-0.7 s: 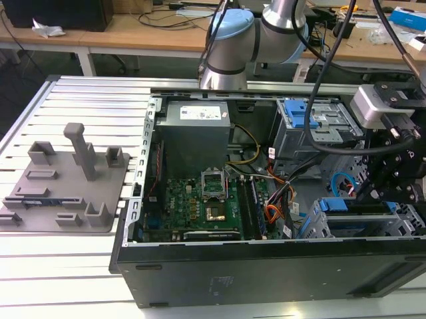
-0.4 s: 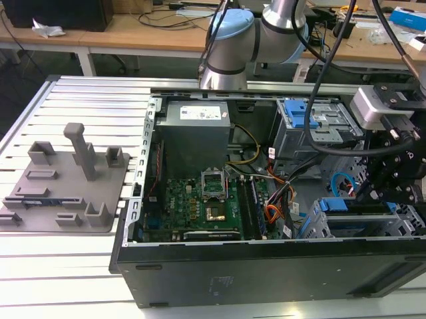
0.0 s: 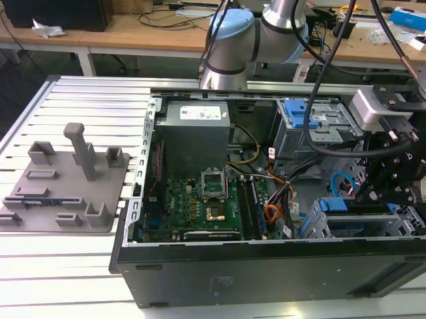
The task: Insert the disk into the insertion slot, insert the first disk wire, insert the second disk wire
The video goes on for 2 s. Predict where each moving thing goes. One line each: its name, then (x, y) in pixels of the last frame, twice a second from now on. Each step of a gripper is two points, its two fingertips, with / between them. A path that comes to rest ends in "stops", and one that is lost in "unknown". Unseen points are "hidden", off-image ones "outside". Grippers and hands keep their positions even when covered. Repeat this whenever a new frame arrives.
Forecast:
gripper: (361, 195)/(363, 199) (360, 193)/(363, 201) (367, 175)/(376, 193) (370, 166)/(382, 188) (370, 166)/(382, 188)

